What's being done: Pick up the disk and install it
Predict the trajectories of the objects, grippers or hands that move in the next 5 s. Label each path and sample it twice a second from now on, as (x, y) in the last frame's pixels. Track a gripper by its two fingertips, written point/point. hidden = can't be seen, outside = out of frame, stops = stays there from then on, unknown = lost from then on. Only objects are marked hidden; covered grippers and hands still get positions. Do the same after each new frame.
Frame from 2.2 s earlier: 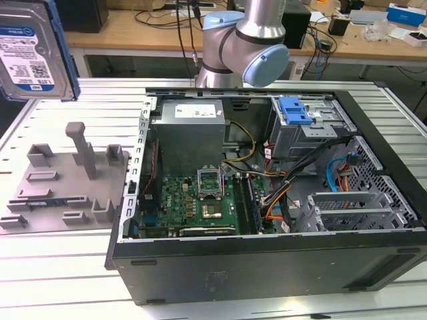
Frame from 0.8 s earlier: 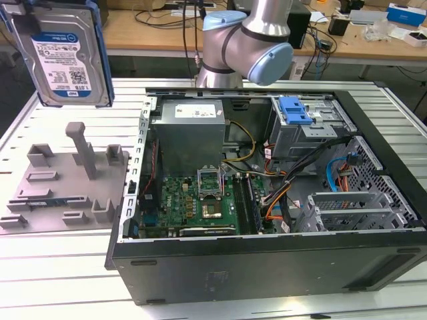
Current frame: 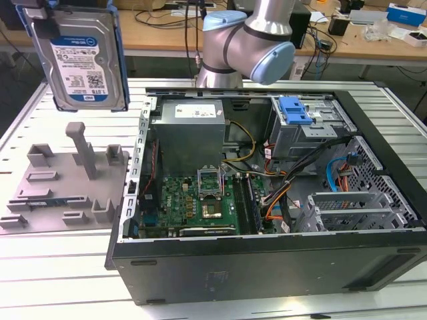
hard disk in blue caddy: (84, 61) (99, 66) (113, 71) (127, 77) (142, 82) (169, 86) (199, 90) (233, 96) (258, 100) (284, 105) (284, 105)
gripper: (58, 31)/(52, 39) (66, 34)/(60, 42) (70, 40)/(65, 49) (101, 48)/(98, 58) (123, 51)/(120, 60) (148, 54)/(147, 63) (187, 59)/(188, 69) (218, 63)/(221, 74) (243, 67)/(248, 77) (266, 71)/(273, 82) (266, 71)/(273, 82)

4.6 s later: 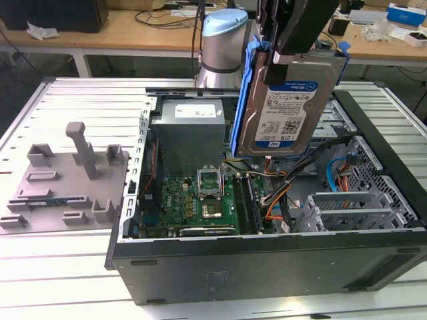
gripper: (266, 71)/(273, 82) (266, 71)/(273, 82) (267, 71)/(273, 82) (267, 71)/(273, 82) (266, 71)/(273, 82) (260, 67)/(266, 79) (259, 68)/(265, 80) (260, 69)/(265, 82) (261, 70)/(265, 83) (261, 71)/(265, 84) (262, 77)/(266, 90)

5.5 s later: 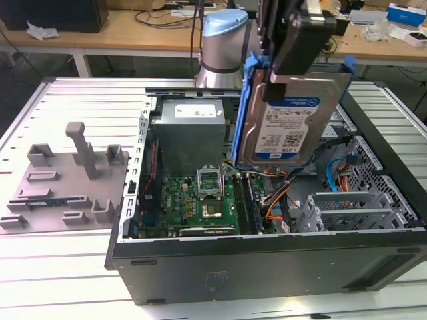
hard disk in blue caddy: (286, 117) (303, 121) (320, 126) (337, 132) (357, 135) (372, 138) (382, 141) (385, 142) (385, 143) (384, 145) (384, 147)
gripper: (271, 85)/(277, 98) (290, 87)/(296, 102) (307, 93)/(315, 108) (328, 99)/(337, 114) (347, 103)/(358, 118) (367, 105)/(379, 121) (372, 110)/(384, 126) (372, 110)/(384, 126) (373, 112)/(385, 128) (372, 115)/(384, 130) (371, 116)/(383, 132)

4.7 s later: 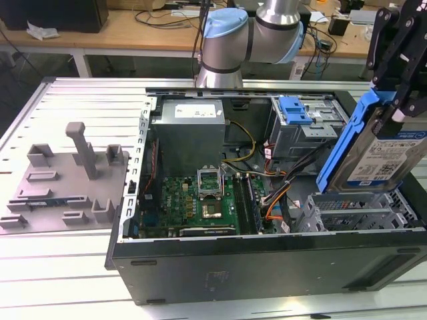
hard disk in blue caddy: (384, 146) (383, 148) (383, 150) (382, 152) (381, 155) (380, 159) (377, 163) (373, 168) (368, 174) (364, 179) (362, 181)
gripper: (371, 115)/(383, 131) (370, 117)/(382, 133) (370, 119)/(382, 135) (370, 122)/(381, 138) (370, 126)/(381, 142) (369, 129)/(380, 145) (366, 134)/(377, 150) (363, 139)/(373, 156) (358, 147)/(368, 163) (354, 153)/(363, 170) (350, 160)/(359, 176)

